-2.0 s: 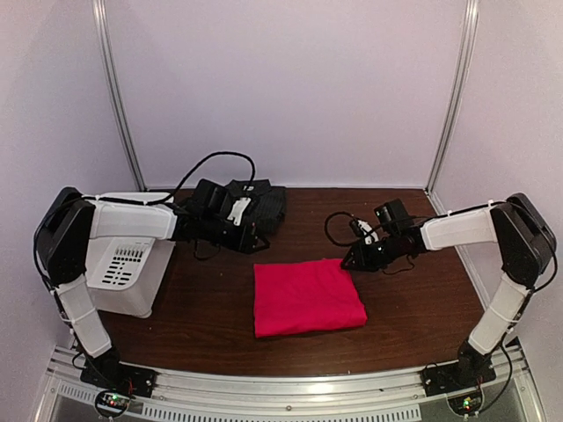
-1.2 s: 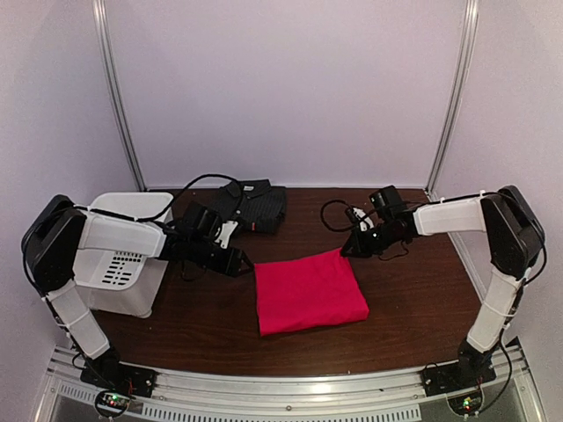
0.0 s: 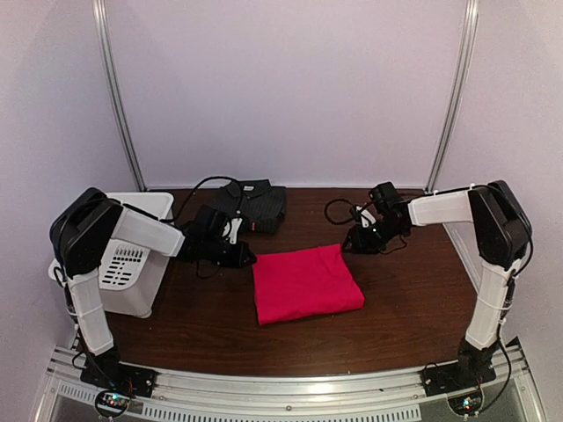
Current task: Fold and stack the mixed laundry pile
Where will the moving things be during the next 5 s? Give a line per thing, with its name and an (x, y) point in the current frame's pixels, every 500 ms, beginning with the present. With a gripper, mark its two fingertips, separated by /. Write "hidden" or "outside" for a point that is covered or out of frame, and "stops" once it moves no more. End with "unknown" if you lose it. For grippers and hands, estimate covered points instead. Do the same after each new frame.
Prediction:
robot's left gripper: (254, 260)/(255, 260) (240, 248)/(256, 250) (279, 299)/(290, 303) (263, 279)/(277, 285) (274, 254)/(288, 257) (257, 232)/(275, 245) (336, 269)/(340, 292) (352, 296)/(351, 307) (349, 296)/(349, 297) (346, 297)/(346, 298) (343, 298)/(343, 299)
robot's right gripper: (343, 249)/(354, 251) (323, 238)/(332, 241) (314, 289)/(321, 294) (326, 260)/(332, 265) (318, 246)/(323, 252) (340, 207)/(346, 213) (366, 252)/(374, 260) (367, 264)/(376, 275) (354, 275)/(364, 291) (340, 274)/(346, 291) (332, 264)/(334, 275)

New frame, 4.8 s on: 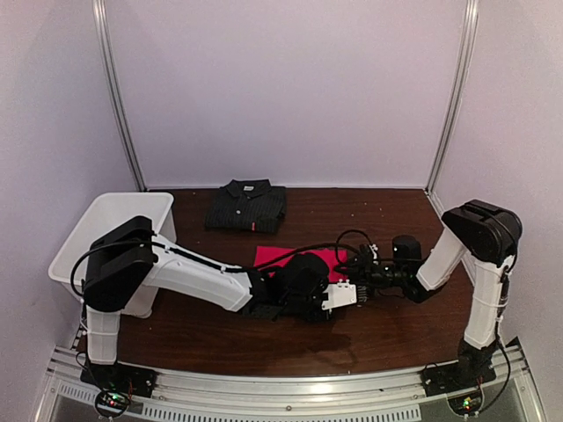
red folded t-shirt: (304, 279) (309, 276) (344, 257) (378, 230) (389, 202) (324, 268) (308, 272) (311, 274) (297, 291) stops
robot's left gripper: (343, 298)/(343, 299) (343, 299)/(343, 300) (320, 270)/(327, 295) (266, 246)/(285, 273) (213, 226)/(241, 249) (174, 219)/(208, 231) (212, 229)/(236, 237) (280, 284)/(294, 294) (235, 266)/(256, 274) (238, 263)/(263, 269) (246, 270)/(263, 272)
robot's right gripper: (334, 268)/(338, 281) (328, 258)/(330, 265) (343, 254)/(344, 255) (404, 194)/(405, 194) (349, 210)/(349, 209) (273, 284)/(281, 277) (320, 191)/(332, 192) (336, 259)/(345, 260) (334, 305)/(345, 305) (350, 280)/(362, 286) (332, 277)/(340, 281)

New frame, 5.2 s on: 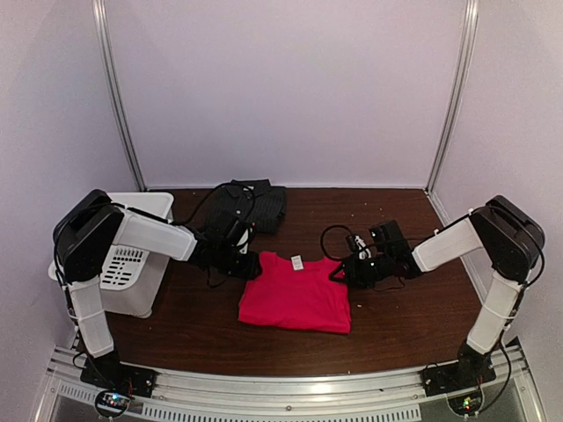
red folded t-shirt: (296, 294) (284, 288) (284, 288) (284, 288) (284, 287) (285, 284) stops
robot's left gripper: (251, 271)/(262, 272) (241, 267)/(247, 267) (225, 270)/(239, 272) (231, 282)/(244, 286) (236, 300)/(237, 300) (221, 288)/(233, 293) (244, 252)/(256, 254) (253, 251)/(254, 251) (251, 246)/(260, 252) (253, 244)/(263, 244) (276, 245)/(282, 246)
robot's right gripper: (330, 278)/(336, 281) (339, 274)/(347, 277) (335, 288)/(342, 291) (333, 296)/(338, 299) (327, 301)/(328, 301) (338, 275)/(348, 278) (330, 259)/(338, 262) (330, 258)/(331, 258) stops

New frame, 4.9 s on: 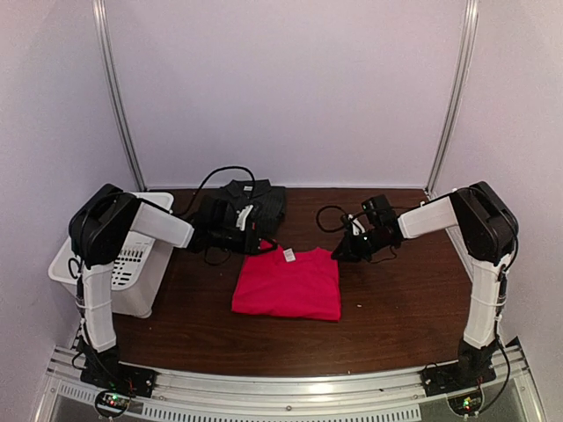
red folded t-shirt: (288, 283) (288, 283) (290, 282) (291, 282) (291, 282) (293, 281) (293, 281) (293, 281) (289, 274) (274, 242) (255, 207)
robot's left gripper: (271, 247)/(277, 247) (285, 258)/(290, 261) (284, 277)/(289, 282) (282, 270)/(287, 279) (254, 247)/(262, 251) (240, 249)/(244, 251) (233, 255)/(247, 256) (247, 260)/(259, 261) (253, 259)/(254, 259) (232, 219)/(233, 219) (218, 180)/(219, 180)
robot's right gripper: (334, 256)/(334, 256) (334, 256)/(334, 256) (334, 255)/(334, 255) (335, 255)/(335, 255) (335, 255)/(335, 255) (336, 254)/(337, 254) (343, 238)/(354, 242) (334, 262)/(343, 266) (324, 259)/(324, 259) (311, 217)/(312, 217) (290, 182)/(291, 182)

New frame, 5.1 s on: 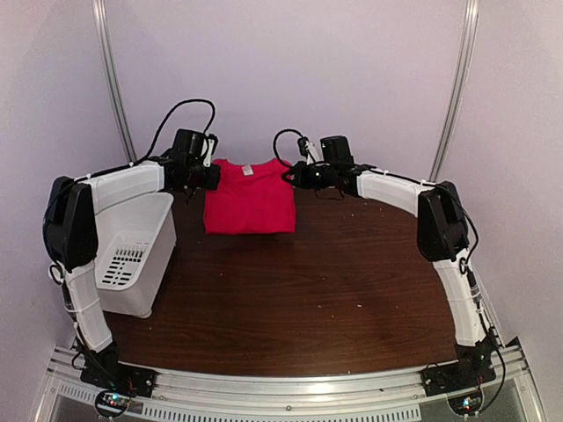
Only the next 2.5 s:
robot's left gripper: (213, 177)/(214, 177) (209, 176)/(210, 176) (212, 172)/(213, 172) (206, 176)/(220, 179) (195, 149)/(220, 153) (173, 148)/(204, 154)
robot's right gripper: (285, 177)/(286, 177) (278, 180)/(279, 180) (279, 178)/(280, 178) (285, 176)/(295, 181) (298, 152)/(313, 158) (324, 151)/(345, 157)

